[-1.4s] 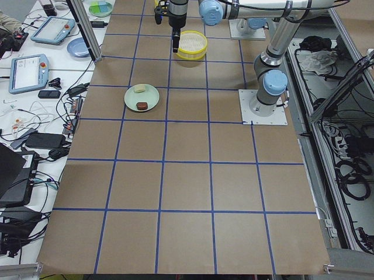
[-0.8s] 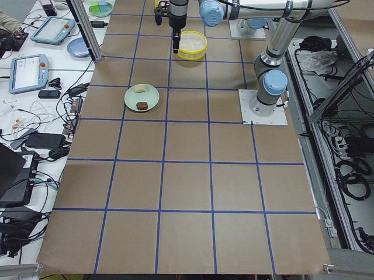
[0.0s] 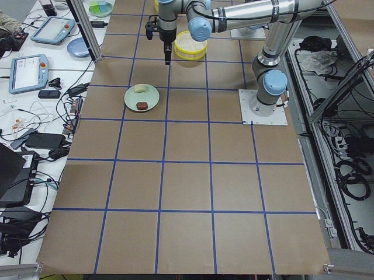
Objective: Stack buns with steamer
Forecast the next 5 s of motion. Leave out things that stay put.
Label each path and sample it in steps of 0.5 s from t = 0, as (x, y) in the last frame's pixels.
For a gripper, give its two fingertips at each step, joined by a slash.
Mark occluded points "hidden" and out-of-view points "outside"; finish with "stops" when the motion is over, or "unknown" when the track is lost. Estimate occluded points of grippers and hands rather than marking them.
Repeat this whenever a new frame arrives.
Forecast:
pale yellow bun: (139, 89) (139, 89) (139, 89) (139, 89) (140, 84) (140, 78) (153, 64) (173, 43) (182, 38) (185, 42) (188, 45)
yellow steamer tier: (169, 5) (169, 5) (169, 5) (169, 5) (170, 5) (170, 5) (173, 4) (177, 2) (180, 2) (184, 2) (187, 3)
robot's left gripper: (162, 71)/(162, 59) (146, 82)/(147, 70) (141, 89)/(141, 76) (139, 92)/(139, 82) (139, 90)/(139, 87) (138, 84)/(138, 83) (148, 61)/(148, 60) (171, 37)/(171, 36) (186, 40)/(186, 39) (190, 42)/(190, 41) (189, 45)/(187, 35)

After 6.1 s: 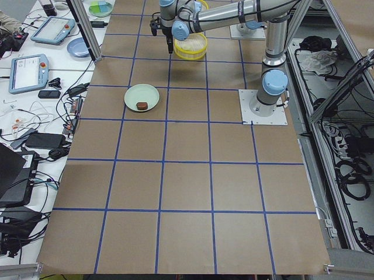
brown bun: (142, 106) (142, 106) (142, 106) (142, 106) (142, 106) (142, 106) (142, 105) (143, 101) (144, 83) (146, 65) (157, 46)
yellow steamer tier: (193, 10) (194, 20) (192, 27) (189, 33) (190, 34) stops
robot's left gripper: (172, 53)/(170, 42) (159, 73)/(160, 62) (154, 90)/(157, 80) (146, 101)/(150, 91) (143, 109)/(148, 99) (140, 110)/(145, 101) (138, 109)/(144, 100) (140, 108)/(144, 102) (139, 100)/(140, 99) (142, 74)/(142, 73) (157, 42)/(157, 41)
robot's right gripper: (195, 5)/(195, 4) (195, 15)/(195, 15) (193, 22)/(193, 22) (192, 26)/(192, 25) (193, 27)/(193, 26) (194, 28)/(194, 27) (194, 29)/(194, 28) (193, 28)/(193, 27) (192, 29)/(193, 22) (183, 15)/(184, 6) outside

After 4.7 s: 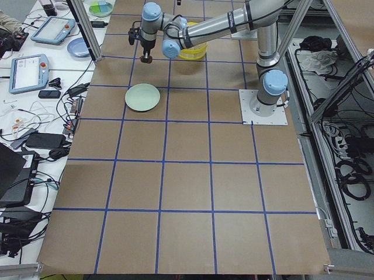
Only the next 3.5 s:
brown bun: (146, 59) (163, 40) (176, 28) (180, 33) (185, 38) stops
robot's left gripper: (146, 63)/(146, 62) (165, 35)/(165, 33) (181, 29)/(181, 28) (185, 33)/(183, 23) (186, 33)/(183, 21) (177, 38)/(177, 26) (166, 44)/(167, 32) (165, 49)/(168, 38)
robot's right gripper: (180, 7)/outside outside stops

